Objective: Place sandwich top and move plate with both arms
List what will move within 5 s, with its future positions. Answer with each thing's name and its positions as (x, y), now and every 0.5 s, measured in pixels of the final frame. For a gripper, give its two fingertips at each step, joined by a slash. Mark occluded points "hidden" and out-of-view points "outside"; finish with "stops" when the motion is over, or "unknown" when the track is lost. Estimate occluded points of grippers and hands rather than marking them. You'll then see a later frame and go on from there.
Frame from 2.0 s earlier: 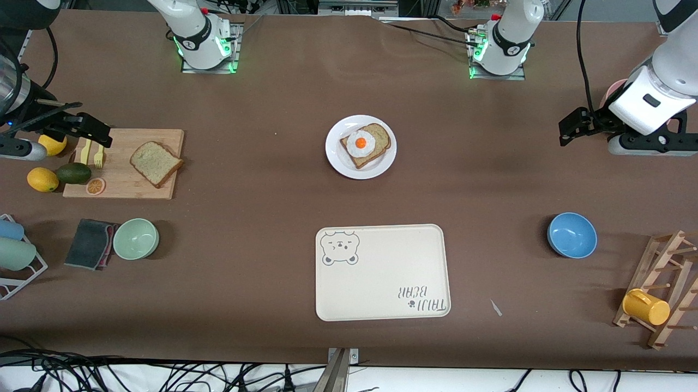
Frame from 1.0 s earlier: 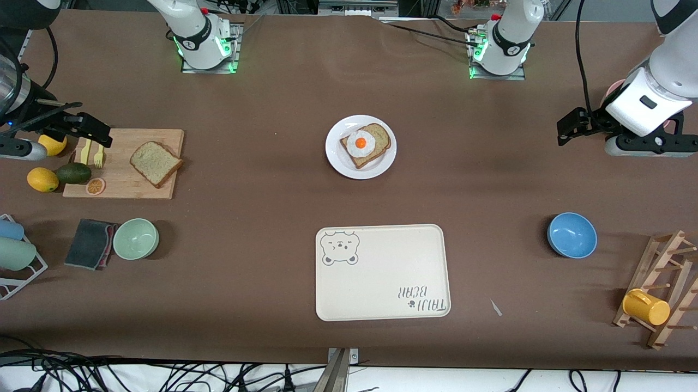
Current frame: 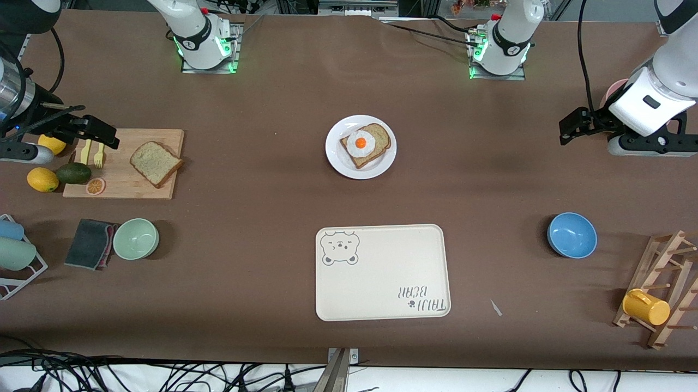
robot's right gripper: (75, 140)/(116, 145) (115, 148)/(153, 151) (144, 163)/(179, 165) (156, 154)/(188, 157) (164, 153)/(194, 157) (167, 155)/(191, 157) (165, 157)/(187, 160) (165, 157)/(186, 160) (166, 159)/(180, 161) (169, 160)/(176, 160) (176, 157)/(178, 157)

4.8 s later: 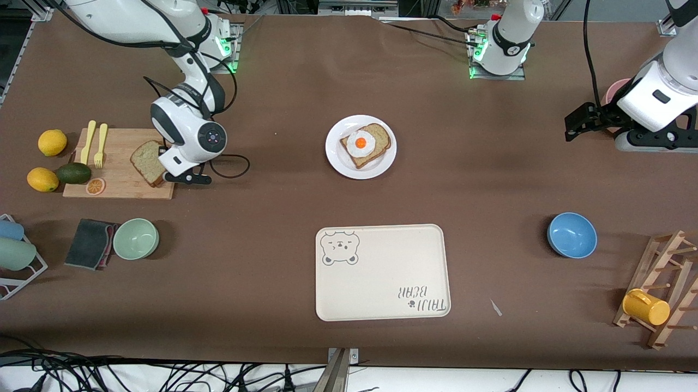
plain bread slice: (150, 162) (193, 146) (235, 131) (279, 119) (314, 125) (339, 128) (353, 123) (355, 140) (359, 147) (363, 150) (365, 148)
robot's right gripper: (174, 158)/(176, 159) (191, 150)/(193, 151) (246, 122)/(248, 123) (300, 100)/(302, 100) (329, 107)/(331, 107) (348, 105)/(349, 105) (360, 98)/(361, 98) (360, 116)/(360, 116) (362, 126)/(362, 126) (367, 125)/(367, 124) (367, 124)/(368, 123)

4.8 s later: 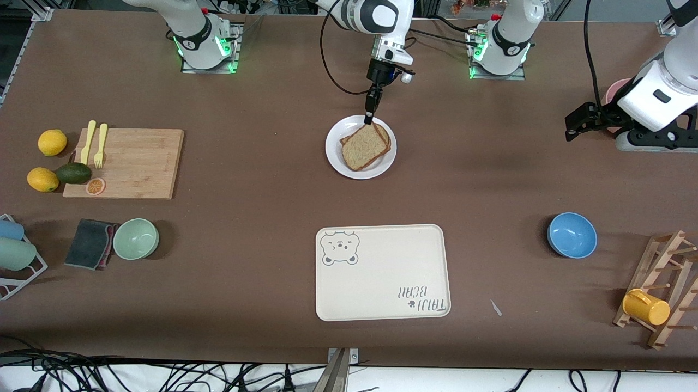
robot's left gripper: (568, 137)/(612, 138) (568, 136)/(612, 138) (566, 136)/(610, 138) (525, 138)/(562, 143) (504, 142)/(537, 149) (471, 149)/(495, 157) (444, 163)/(456, 171) (416, 160)/(424, 169) (401, 155)/(407, 164) (396, 156)/(399, 163) (390, 156)/(393, 161)
robot's right gripper: (368, 123)/(368, 123) (366, 124)/(369, 122) (345, 128)/(358, 123) (318, 165)/(340, 158) (305, 162)/(335, 156) (247, 172)/(284, 171) (179, 169)/(218, 175) (127, 148)/(165, 156) (89, 144)/(127, 150) (86, 142)/(124, 149) (83, 142)/(122, 150)

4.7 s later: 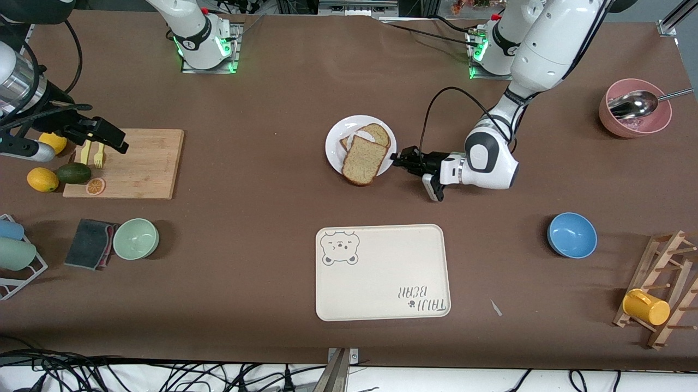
plain bread slice: (364, 160) (364, 161) (364, 171) (364, 181) (373, 201) (398, 240) (414, 266) (411, 274) (408, 282) stops
white round plate: (361, 147) (361, 148) (360, 157) (359, 166) (366, 185) (388, 223) (401, 249) (398, 257) (396, 266) stops
bread slice with fried egg: (365, 145) (365, 146) (364, 154) (364, 163) (371, 181) (391, 218) (403, 242) (400, 250) (398, 258) stops
robot's left gripper: (391, 156)/(394, 162) (389, 156)/(392, 160) (389, 157)/(389, 158) (388, 164)/(389, 165) (398, 191)/(399, 192) (430, 223)/(431, 224) (435, 251)/(435, 251) (436, 264)/(437, 264) (428, 263)/(429, 263) (428, 264)/(433, 265) (439, 263)/(446, 266)

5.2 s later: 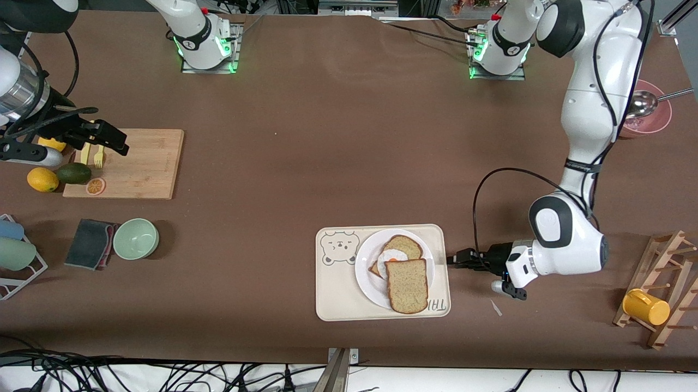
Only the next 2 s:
robot's left gripper: (448, 260)/(456, 263) (487, 240)/(499, 249) (515, 219)/(547, 238) (538, 178)/(581, 193) (574, 147)/(618, 153)

